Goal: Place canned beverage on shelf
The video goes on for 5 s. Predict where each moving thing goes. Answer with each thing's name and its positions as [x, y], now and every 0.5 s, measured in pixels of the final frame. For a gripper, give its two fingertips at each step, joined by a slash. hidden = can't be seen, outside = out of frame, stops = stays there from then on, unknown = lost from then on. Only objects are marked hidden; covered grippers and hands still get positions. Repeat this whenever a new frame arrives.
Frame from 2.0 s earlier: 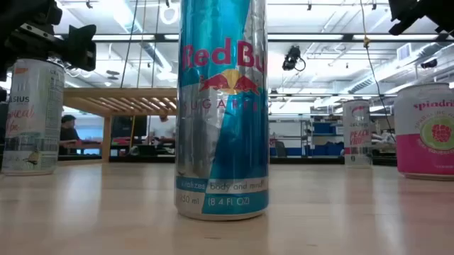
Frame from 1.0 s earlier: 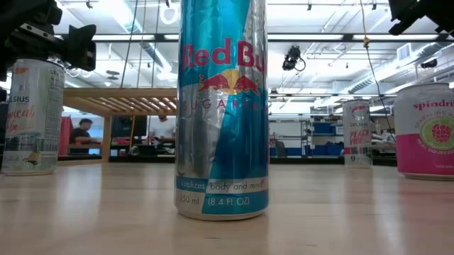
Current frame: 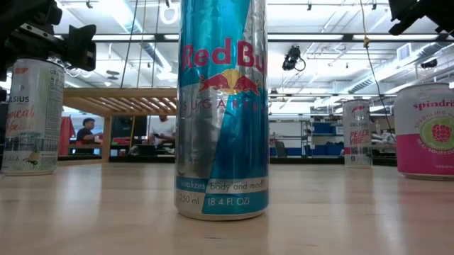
robot's left gripper: [93, 31]/[41, 1] [93, 31]/[41, 1] [93, 31]/[41, 1] [93, 28]/outside [96, 24]/outside [105, 30]/[66, 7] [110, 33]/[75, 10] [104, 9]/outside [104, 6]/outside [110, 23]/outside [113, 23]/outside
robot's right gripper: outside outside outside outside outside outside outside outside [276, 10]/[285, 23] [272, 29]/[284, 38] [309, 49]/[323, 52]

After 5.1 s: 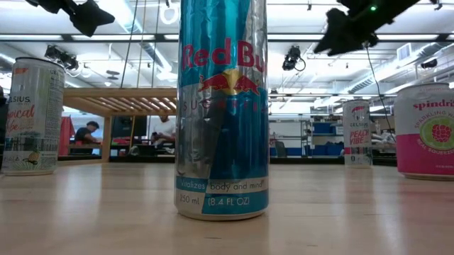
white Celsius Peach Vibe can: [358, 134] [358, 134] [358, 134] [358, 134] [358, 134] [334, 108] hidden hidden hidden hidden hidden
robot's left gripper: [114, 21]/outside [114, 21]/outside [114, 22]/outside [114, 22]/outside [114, 22]/outside [114, 23]/outside [115, 26]/outside [110, 34]/[91, 6] stops
robot's right gripper: [316, 55]/[330, 58] [337, 76]/[356, 77] [340, 96]/[360, 96] [344, 109]/[365, 109] [345, 116]/[362, 116] [326, 93]/[340, 97] [293, 60]/[306, 63] [256, 61]/[268, 63] [226, 56]/[237, 60] [208, 58]/[220, 62] [205, 56]/[217, 61]

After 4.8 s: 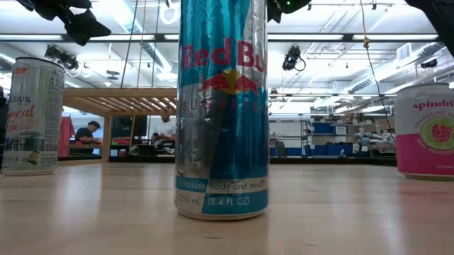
robot's right gripper: [204, 53]/[216, 58] [202, 55]/[215, 61] [203, 56]/[217, 63] [201, 54]/[216, 62] [204, 47]/[219, 54] [214, 20]/[228, 30] outside/[238, 4] outside outside/[237, 7] outside/[253, 16] [250, 23]/[250, 51]

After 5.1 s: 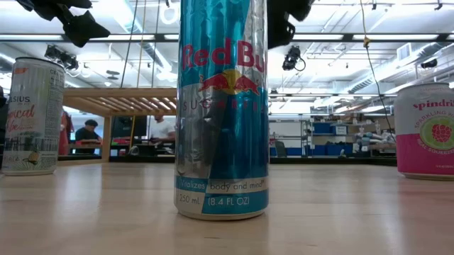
blue and silver can: hidden hidden hidden hidden hidden hidden hidden hidden hidden [188, 13] [186, 27]
robot's right gripper: [252, 31]/[250, 56] [253, 41]/[237, 64] [242, 44]/[226, 65] [235, 59]/[220, 76] [239, 71]/[225, 88] [230, 88]/[218, 102] [231, 91]/[222, 103] [219, 81]/[216, 91] [193, 9]/[196, 25] outside outside

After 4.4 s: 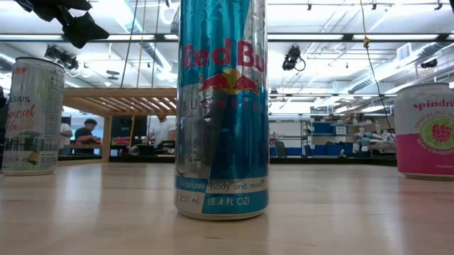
blue and silver can: [189, 11] [186, 25] [183, 38] [181, 52] [183, 55] [185, 57] [187, 59] hidden [182, 60] [184, 62] [185, 63]
robot's right gripper: outside outside outside/[177, 10] [175, 30]/[181, 38] [179, 36]/[185, 46] [178, 36]/[183, 45] [180, 37]/[185, 45] [181, 32]/[186, 40] [173, 37]/[180, 46] [176, 40]/[185, 50] [177, 42]/[185, 52]

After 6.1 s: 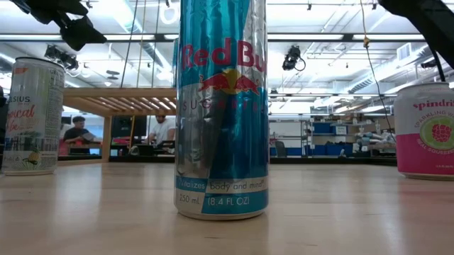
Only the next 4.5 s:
robot's right gripper: [182, 22]/[192, 34] [198, 28]/[205, 39] [196, 40]/[196, 40] [180, 56]/[181, 56] [183, 67]/[183, 67] [184, 71]/[184, 71] [185, 70]/[185, 70] [191, 77]/[191, 77] [189, 74]/[189, 74] [192, 79]/[192, 79]

